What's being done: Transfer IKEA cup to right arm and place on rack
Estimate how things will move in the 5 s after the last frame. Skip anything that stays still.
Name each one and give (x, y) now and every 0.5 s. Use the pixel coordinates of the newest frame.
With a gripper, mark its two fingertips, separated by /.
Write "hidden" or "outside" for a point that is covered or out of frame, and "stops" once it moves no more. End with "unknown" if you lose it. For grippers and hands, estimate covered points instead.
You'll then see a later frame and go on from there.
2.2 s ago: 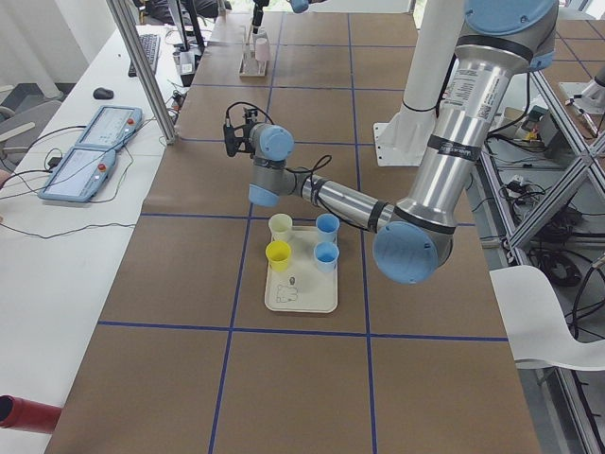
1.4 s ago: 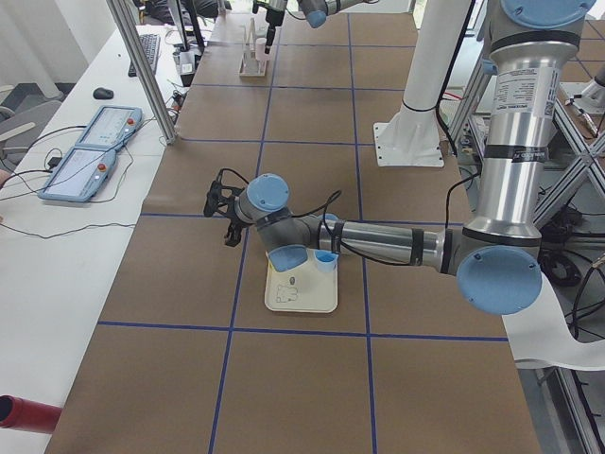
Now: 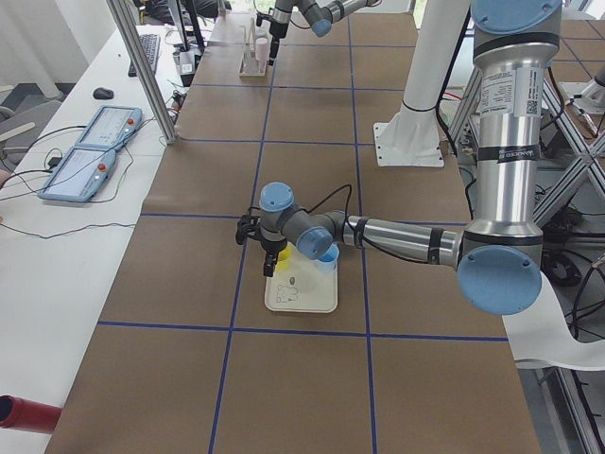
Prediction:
yellow cup: (279, 255) (275, 255) (270, 255) (259, 221) (262, 159) (268, 123) hidden hidden hidden (291, 32) (294, 31)
robot's left gripper: (269, 275)/(275, 252) (275, 271)/(278, 260) (271, 264)/(271, 264) (260, 239)/(260, 239) (260, 165)/(260, 164) (288, 99)/(288, 98) (298, 76)/(297, 75) (296, 60)/(295, 59) (295, 49)/(295, 48) (299, 40)/(299, 40) (307, 40)/(306, 40)
robot's right gripper: (272, 67)/(272, 60) (272, 68)/(272, 61) (271, 68)/(272, 60) (271, 67)/(272, 60) (268, 66)/(270, 61) (269, 64)/(274, 68) (277, 38)/(282, 55) (283, 14)/(287, 39) (290, 6)/(292, 33) (296, 9)/(296, 36) (297, 8)/(295, 35)

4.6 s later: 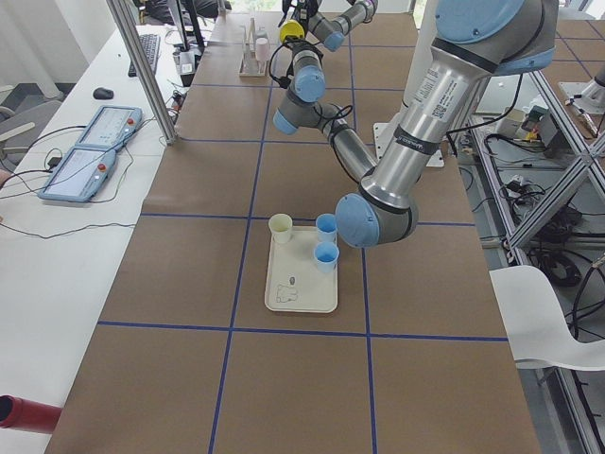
yellow cup: (291, 32) (295, 31) (300, 29) (301, 27) (303, 25) (303, 25) (303, 25) (302, 27) (294, 37) (287, 39) (281, 24)
robot's left gripper: (301, 40)/(301, 40) (309, 40)/(308, 40) (310, 37)/(310, 37) (312, 34)/(311, 34) (313, 33)/(313, 32) (314, 32)/(313, 32) (314, 33)/(313, 32) (320, 38)/(305, 30) (316, 67)/(295, 52) (306, 96)/(288, 79) (302, 107)/(284, 91)
robot's right gripper: (297, 9)/(296, 36) (297, 9)/(295, 36) (299, 11)/(297, 38) (300, 6)/(298, 34) (301, 6)/(298, 34) (301, 7)/(299, 33) (300, 10)/(299, 31) (300, 9)/(299, 30) (298, 18)/(296, 36) (285, 34)/(283, 44) (274, 15)/(273, 19)

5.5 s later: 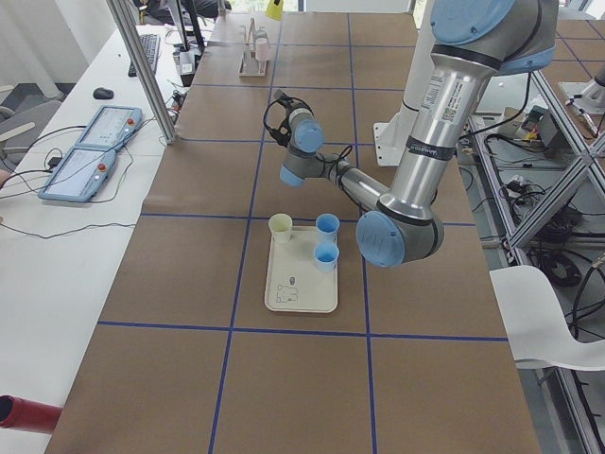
yellow cup: (274, 8) (267, 9) (261, 10) (258, 11) (258, 14) (258, 18) (259, 19) (261, 21) (262, 24) (262, 28) (263, 32)
robot's right gripper: (277, 7)/(275, 5) (271, 5)/outside (259, 10)/(258, 5) (259, 13)/(259, 7) (260, 15)/(260, 10) (262, 19)/(261, 14) (263, 20)/(262, 15) (266, 21)/(265, 16) (266, 22)/(265, 18) (263, 25)/(262, 20) (262, 26)/(261, 21)

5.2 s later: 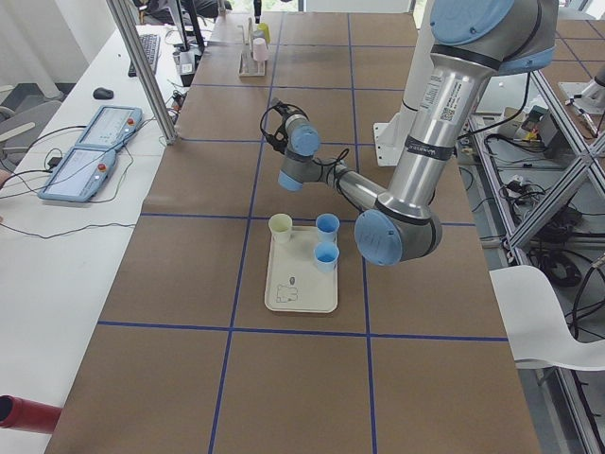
light blue cup: (326, 256) (326, 256) (326, 256) (326, 256) (326, 256) (326, 256) (326, 256) (325, 255) (320, 252) (308, 239) (278, 204)
robot's left gripper: (296, 120)/(278, 103) (285, 117)/(268, 99) (243, 137)/(230, 110) (227, 203)/(224, 172) (254, 250)/(257, 221) (304, 261)/(304, 233) (318, 270)/(317, 243) (321, 276)/(321, 250) (321, 270)/(320, 258) (311, 257)/(311, 256) (282, 236)/(281, 235)
robot's right gripper: (260, 26)/(260, 21) (261, 23)/(260, 17) (264, 18)/(264, 12) (265, 23)/(266, 16) (266, 27)/(267, 20) (268, 29)/(268, 22) stops

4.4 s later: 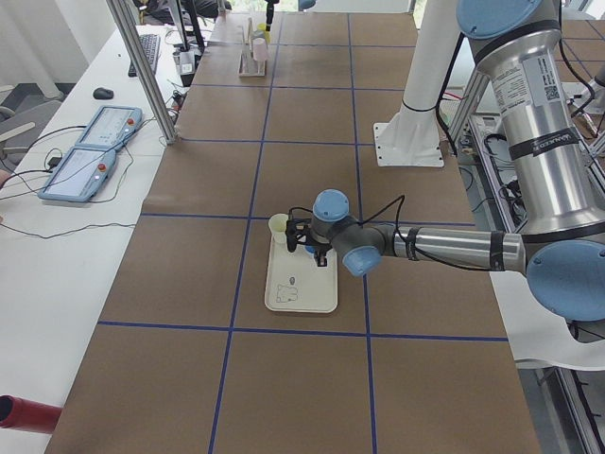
light blue cup: (317, 249) (286, 214) (258, 178) (270, 134) (282, 90) (294, 52) (301, 37) stops
robot's left gripper: (317, 257)/(317, 256) (292, 248)/(292, 247) (260, 185)/(260, 184) (275, 117)/(275, 117) (290, 79)/(289, 79) (301, 62)/(301, 61) (310, 47)/(310, 46) (309, 39)/(309, 39) (307, 41)/(307, 41) (306, 44)/(306, 43) (307, 46)/(306, 46)
robot's right gripper: (270, 33)/(270, 26) (269, 33)/(270, 26) (268, 31)/(270, 26) (267, 31)/(271, 32) (274, 22)/(278, 33) (287, 8)/(287, 28) (299, 5)/(298, 30) (306, 5)/(305, 33) (307, 5)/(306, 33) (305, 11)/(305, 38) (301, 15)/(302, 42)

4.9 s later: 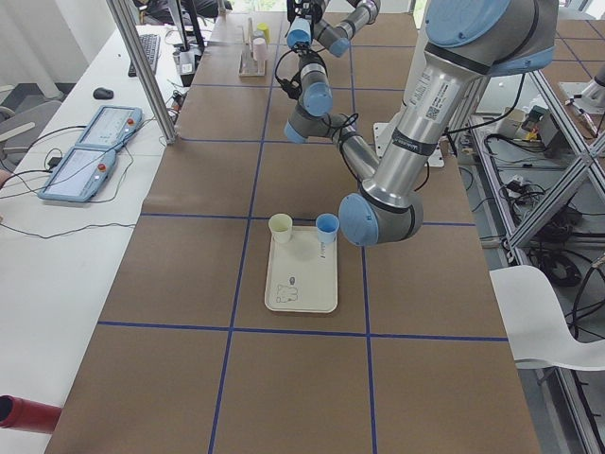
light blue cup: (299, 34) (299, 35) (300, 37) (300, 37) (301, 37) (301, 38) (302, 37) (288, 34) (262, 28) (236, 22) (233, 22)
robot's left gripper: (307, 46)/(306, 45) (307, 46)/(307, 46) (307, 49)/(307, 48) (308, 49)/(307, 49) (308, 50)/(308, 49) (310, 51)/(309, 50) (316, 60)/(303, 44) (310, 80)/(295, 60) (298, 89)/(284, 68) (295, 90)/(281, 69) (294, 94)/(279, 73)
robot's right gripper: (302, 14)/(302, 41) (299, 17)/(300, 43) (300, 16)/(301, 43) (299, 20)/(301, 45) (299, 23)/(301, 46) (299, 25)/(300, 44) (299, 23)/(300, 43) (291, 25)/(291, 42) (258, 31)/(257, 38) (239, 20)/(238, 18) (228, 16)/(227, 9)

